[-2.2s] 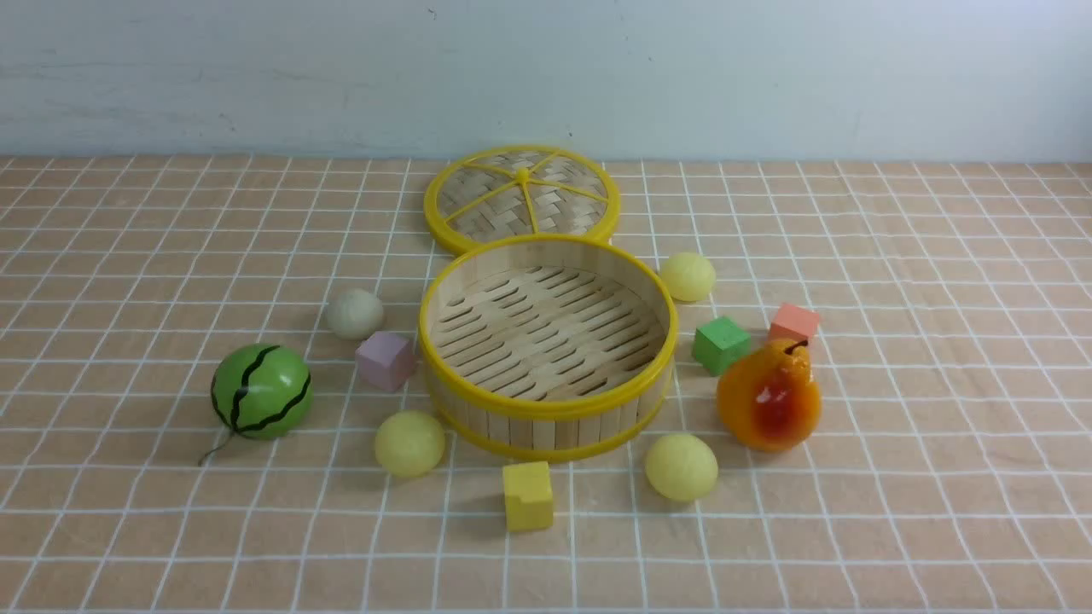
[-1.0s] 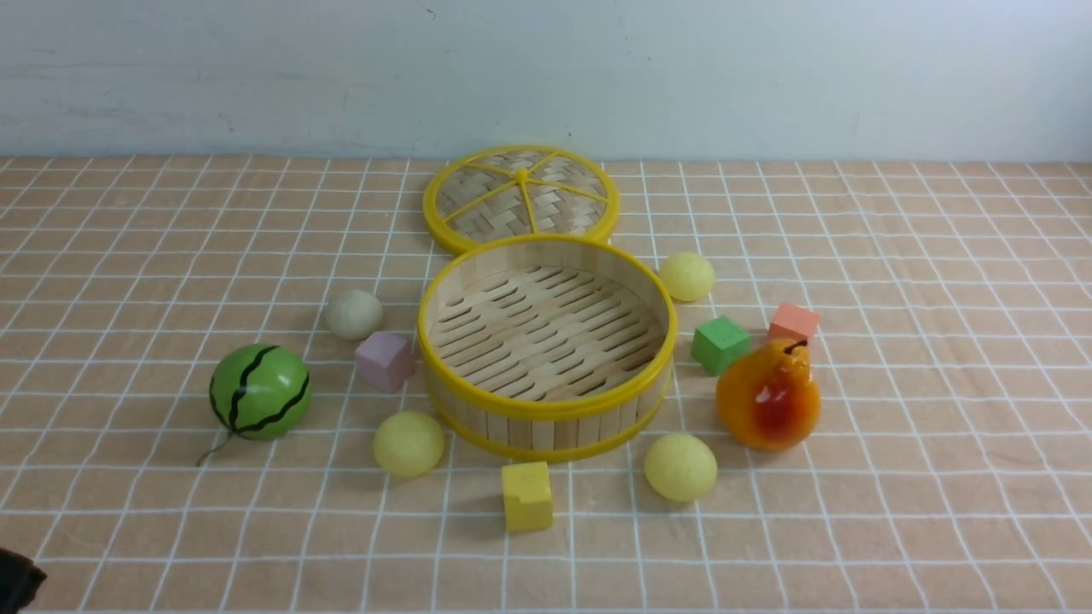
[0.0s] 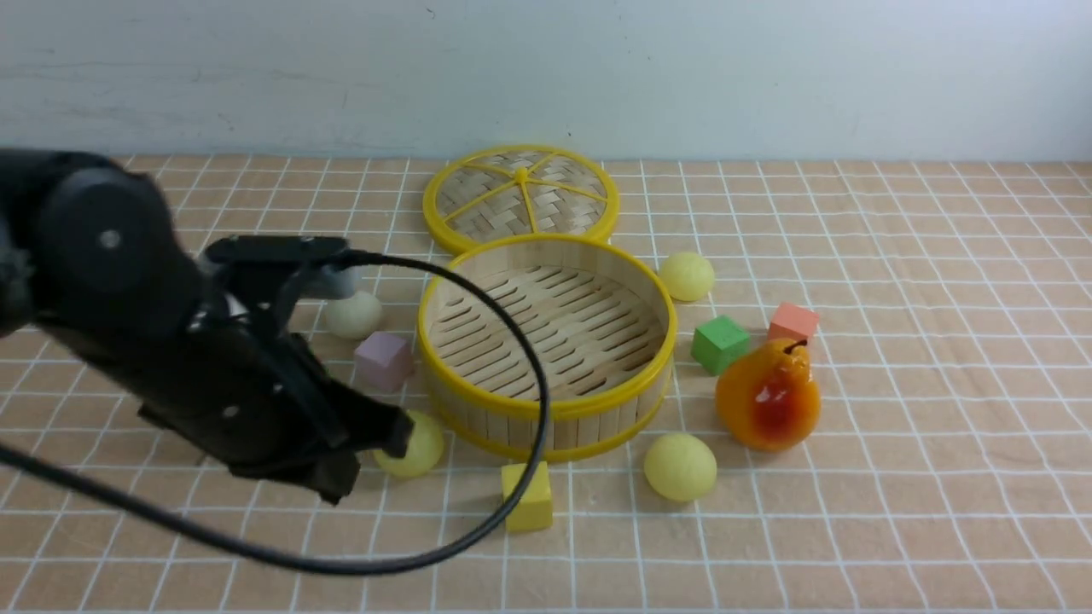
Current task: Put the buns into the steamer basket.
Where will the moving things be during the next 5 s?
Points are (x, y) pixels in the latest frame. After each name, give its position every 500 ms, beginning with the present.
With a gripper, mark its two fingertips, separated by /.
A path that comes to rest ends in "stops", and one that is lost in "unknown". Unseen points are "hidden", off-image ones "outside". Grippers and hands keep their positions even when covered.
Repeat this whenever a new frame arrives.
yellow bun: (409, 443) (409, 443) (409, 443) (405, 426) (393, 383) (484, 359) (514, 372) stops
white bun: (353, 314) hidden hidden hidden hidden (353, 314) (353, 314) (353, 314) (352, 314) (374, 288) (461, 249)
robot's left gripper: (334, 480)/(334, 480) (404, 417)/(423, 422) (412, 419)/(441, 430) (423, 423)/(433, 428) (402, 375)/(402, 375) (508, 322)/(511, 323) (438, 283)/(489, 305) (331, 280)/(367, 287) (345, 292)/(380, 300) (358, 266)/(358, 266) (485, 240)/(489, 242)

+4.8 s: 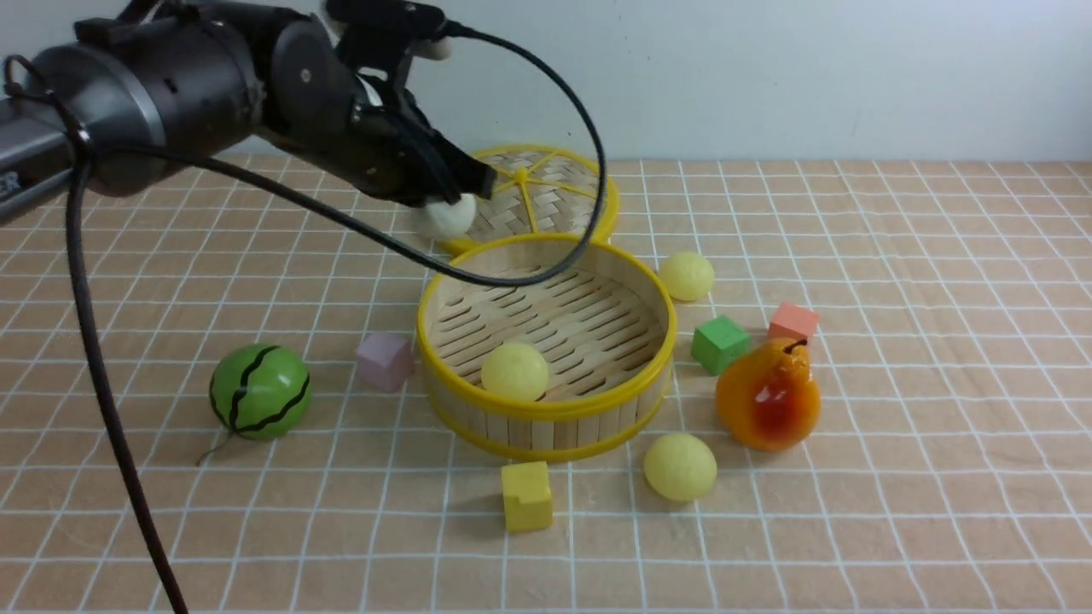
white bun: (447, 210) (483, 309) stops
robot's left gripper: (442, 185)/(442, 185) (476, 282)/(508, 294) (399, 153)/(429, 153) (205, 403)/(205, 403) (150, 517)/(150, 517) (161, 548)/(161, 548) stops
robot's right gripper: outside outside outside outside outside outside (983, 550)/(991, 549) (720, 453)/(733, 449) (659, 436)/(695, 425) (660, 439)/(686, 432) (660, 434)/(696, 424)

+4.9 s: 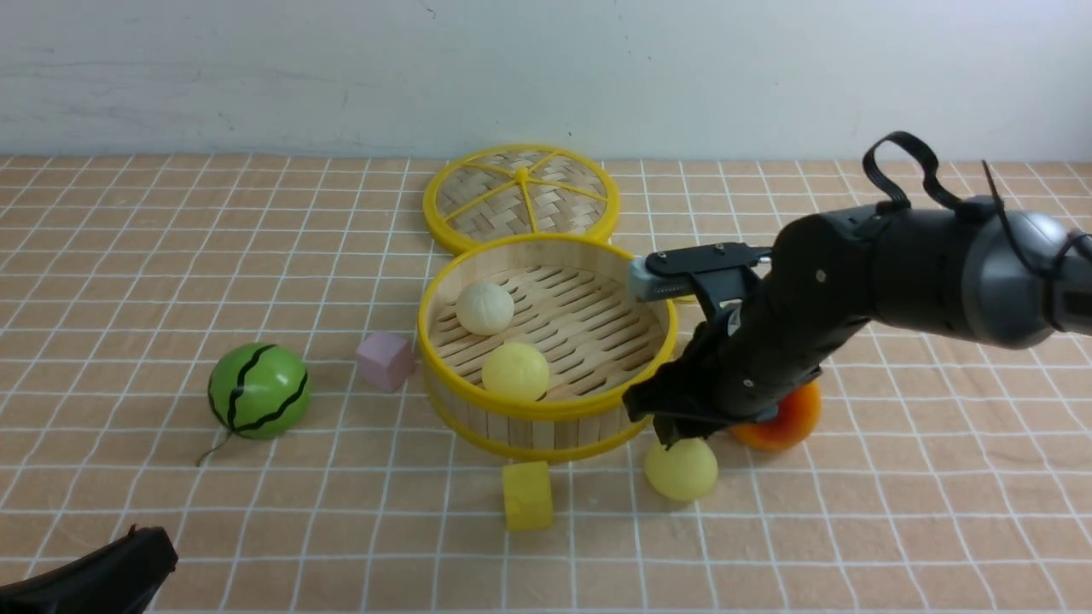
yellow bun: (681, 467) (681, 467) (681, 467) (630, 333) (608, 347) (590, 358) stops
robot's right gripper: (658, 433)/(693, 424) (663, 446)/(700, 437) (678, 448)/(683, 447) (632, 308)/(635, 307) (585, 342)/(608, 339) (674, 212)/(709, 209) (689, 249)/(717, 246) (683, 228)/(711, 229) (680, 250)/(707, 251) (685, 265)/(702, 265) (698, 206)/(700, 206)

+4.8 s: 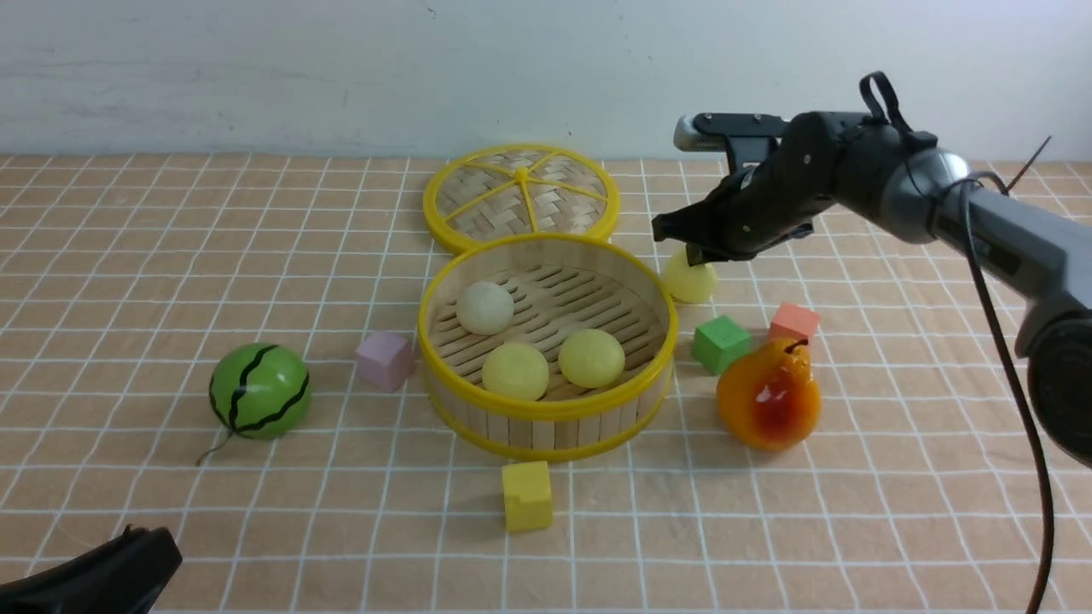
yellow bun: (688, 276) (632, 288) (576, 300) (565, 302) stops
robot's left gripper: (154, 548)/(169, 549) (153, 548)/(170, 549) (152, 548)/(171, 550) (151, 548)/(172, 550) (150, 548)/(173, 550) (149, 548)/(173, 550) (149, 548)/(174, 550) (150, 553)/(177, 555) (149, 555)/(179, 557) (109, 540)/(139, 541) outside
robot's right gripper: (695, 255)/(697, 255) (632, 205)/(634, 205) (543, 279)/(575, 273) (708, 127)/(744, 122) (976, 198)/(976, 198) outside outside outside stops

